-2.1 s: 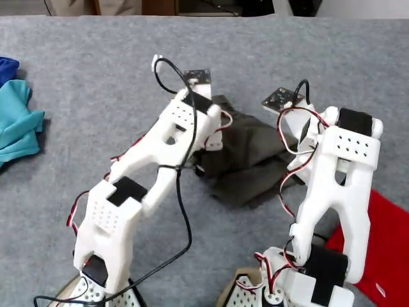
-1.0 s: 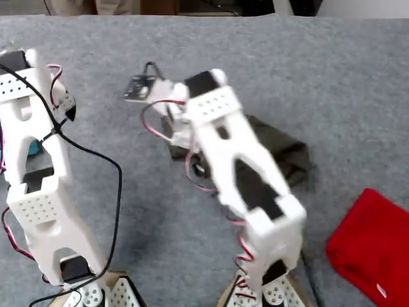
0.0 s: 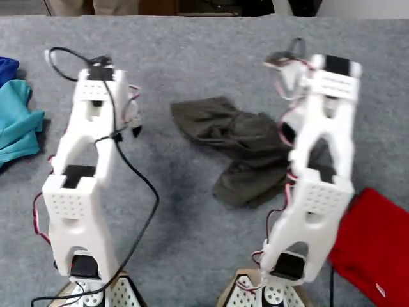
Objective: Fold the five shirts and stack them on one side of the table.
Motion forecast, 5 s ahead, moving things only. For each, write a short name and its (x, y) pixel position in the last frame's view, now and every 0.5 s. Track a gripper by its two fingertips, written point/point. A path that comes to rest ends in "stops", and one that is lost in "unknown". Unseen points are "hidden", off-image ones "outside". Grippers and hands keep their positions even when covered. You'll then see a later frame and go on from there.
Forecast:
dark olive green shirt: (251, 148) (266, 151) (285, 150) (299, 148) stops
left gripper: (135, 137)/(115, 138) (179, 130)/(164, 135) (200, 130)/(187, 136) (179, 116)/(165, 125) (134, 108)/(123, 117) (98, 103)/(89, 110) stops
right gripper: (293, 138)/(301, 135) (330, 142)/(337, 140) (359, 144)/(366, 143) (360, 139)/(371, 137) (300, 134)/(318, 127) (249, 133)/(274, 122) (239, 148)/(261, 135) (229, 162)/(248, 148) (231, 164)/(251, 150) (233, 165)/(255, 152) (234, 164)/(251, 153)

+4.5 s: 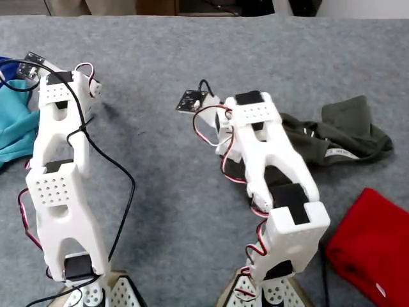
dark olive green shirt: (298, 146) (298, 146) (298, 146) (298, 146) (300, 146) (303, 139) (311, 133) (313, 138) stops
left gripper: (96, 105)/(89, 110) (96, 105)/(89, 110) (96, 105)/(89, 110) (96, 105)/(89, 110) (96, 105)/(89, 110) (113, 101)/(104, 109) (182, 102)/(162, 113) (227, 140)/(200, 147) (238, 164)/(214, 167) (234, 164)/(214, 167) (239, 173)/(219, 173)
right gripper: (233, 165)/(255, 152) (234, 164)/(251, 153) (235, 162)/(248, 155) (235, 161)/(244, 156) (242, 156)/(248, 152) (283, 95)/(290, 91) (354, 66)/(361, 63) (367, 77)/(374, 75) (365, 81)/(372, 79) (363, 83)/(370, 81) (363, 84)/(370, 82)

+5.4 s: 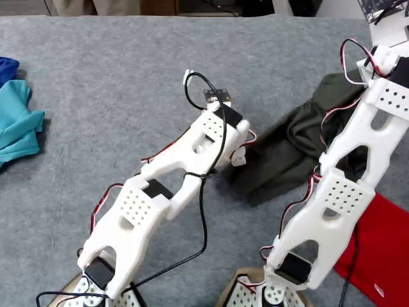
dark olive green shirt: (312, 141) (310, 141) (287, 107) (264, 73) (242, 84) (222, 107) (214, 136) (171, 179) (158, 190) stops
left gripper: (232, 171)/(221, 171) (226, 169)/(220, 171) (188, 123)/(182, 126) (149, 77)/(144, 81) (86, 43)/(80, 47) (39, 32)/(31, 34) (78, 94)/(72, 97) (90, 128)/(85, 131) (79, 148)/(73, 151) (82, 164)/(76, 167) (90, 176)/(84, 179)
right gripper: (362, 86)/(369, 84) (362, 86)/(369, 84) (361, 61)/(368, 59) (359, 36)/(368, 34) outside outside outside outside (298, 82)/(323, 72) (213, 145)/(236, 130) (154, 179)/(171, 164)

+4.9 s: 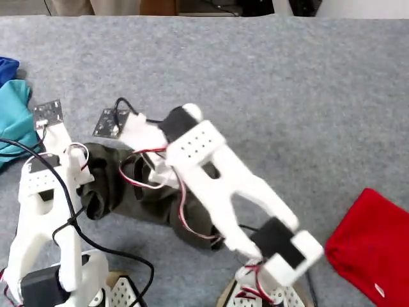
dark olive green shirt: (160, 191) (160, 191) (160, 191) (162, 190) (163, 189) (164, 188) (164, 188) (164, 188) (165, 185) (168, 182) (168, 181)
right gripper: (154, 179)/(174, 162) (151, 177)/(160, 169) (196, 153)/(204, 148) (207, 148)/(215, 143) (217, 143)/(225, 137) (222, 142)/(231, 136) (221, 149)/(229, 143) (219, 155)/(227, 150) (219, 144)/(230, 138) (219, 128)/(233, 121) (215, 129)/(231, 123)

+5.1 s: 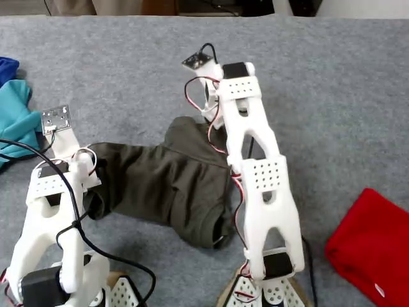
dark olive green shirt: (168, 181) (168, 181) (168, 181) (168, 181) (168, 181) (171, 172) (187, 144) (212, 140) (229, 184) (238, 185) (221, 159)
left gripper: (95, 179)/(89, 182) (95, 179)/(89, 182) (95, 179)/(89, 182) (95, 179)/(89, 182) (95, 179)/(89, 182) (94, 167)/(88, 171) (92, 129)/(86, 133) (88, 112)/(82, 115) (77, 143)/(70, 146) (84, 154)/(76, 156) (92, 138)/(85, 139)
right gripper: (214, 130)/(231, 125) (208, 126)/(226, 121) (210, 129)/(225, 124) (212, 131)/(224, 127) (215, 133)/(223, 130) (216, 113)/(223, 111) (252, 66)/(261, 63) (326, 60)/(337, 56) (375, 109)/(386, 107) (371, 94)/(382, 90) (309, 54)/(319, 49)

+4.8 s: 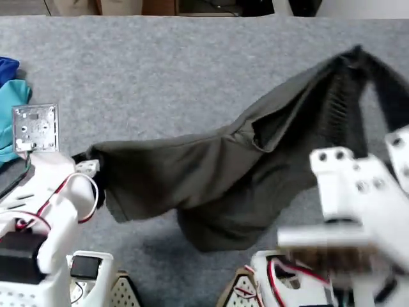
dark olive green shirt: (240, 168) (194, 146) (187, 131) (185, 126) (183, 120) (181, 117) (179, 121) stops
left gripper: (95, 152)/(88, 153) (88, 117)/(81, 118) (96, 98)/(90, 102) (96, 93)/(89, 97) (95, 88)/(88, 92) (90, 83)/(82, 88) (72, 78)/(57, 87) (88, 81)/(71, 93) (92, 89)/(83, 95) (91, 78)/(85, 83) (91, 65)/(86, 70)
right gripper: (347, 58)/(359, 52) (251, 49)/(259, 45) (238, 31)/(245, 28) (238, 31)/(246, 28) (239, 32)/(247, 29) (239, 36)/(247, 33) (238, 52)/(246, 49) (239, 55)/(247, 52) (240, 55)/(247, 52) (241, 54)/(249, 51) (243, 53)/(251, 50)

